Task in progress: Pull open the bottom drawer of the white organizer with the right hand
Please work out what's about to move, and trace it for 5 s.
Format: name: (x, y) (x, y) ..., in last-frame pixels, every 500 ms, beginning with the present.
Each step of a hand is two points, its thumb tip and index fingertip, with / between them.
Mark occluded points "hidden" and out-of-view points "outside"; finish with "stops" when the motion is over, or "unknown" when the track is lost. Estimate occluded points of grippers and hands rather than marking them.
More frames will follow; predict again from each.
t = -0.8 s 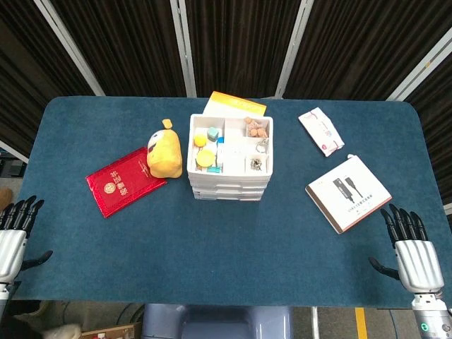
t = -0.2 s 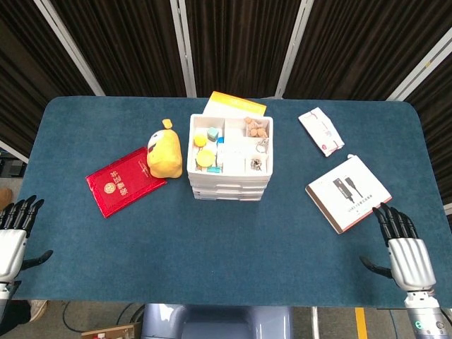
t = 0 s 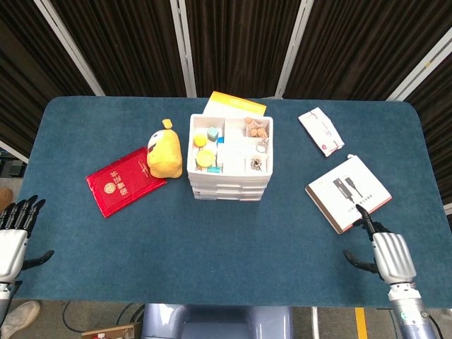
clear bottom drawer: (228, 180) (228, 180) (228, 180) (228, 180) (228, 180) (228, 180) (228, 180) (228, 180) (228, 180) (227, 187) (227, 191)
left robot hand: (54, 251)/(45, 200) (54, 251)/(44, 200) (52, 248)/(41, 197) (51, 246)/(39, 195) (51, 246)/(38, 194) (51, 246)/(38, 194) (52, 246)/(38, 194) (52, 247)/(39, 195) stops
right robot hand: (345, 251)/(357, 205) (304, 246)/(300, 206) (266, 236)/(266, 203) (244, 230)/(245, 202) (233, 227)/(234, 202) (228, 223)/(228, 200) (226, 219)/(225, 198) (225, 216)/(222, 196) (224, 215)/(220, 197) (223, 223)/(227, 208) (225, 235)/(229, 211)

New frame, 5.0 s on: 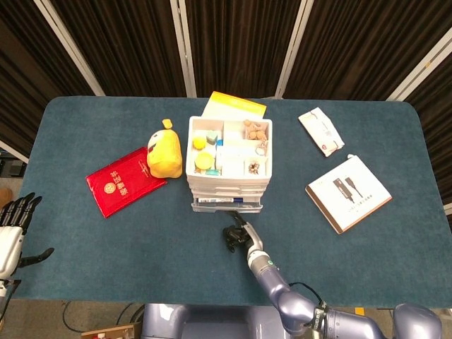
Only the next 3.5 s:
clear bottom drawer: (227, 191) (227, 189) (227, 189) (227, 189) (227, 194) (227, 203) (226, 213) (226, 214)
white marker with blue cap: (220, 200) (221, 201) (221, 201) (221, 202) (222, 208) (221, 217) (220, 228) (220, 230)
right robot hand: (225, 235)/(229, 211) (234, 239)/(237, 207) (254, 239)/(247, 210) (259, 227)/(253, 201) (259, 231)/(252, 208) (259, 241)/(250, 220) (257, 252)/(251, 226) (254, 253)/(256, 219)

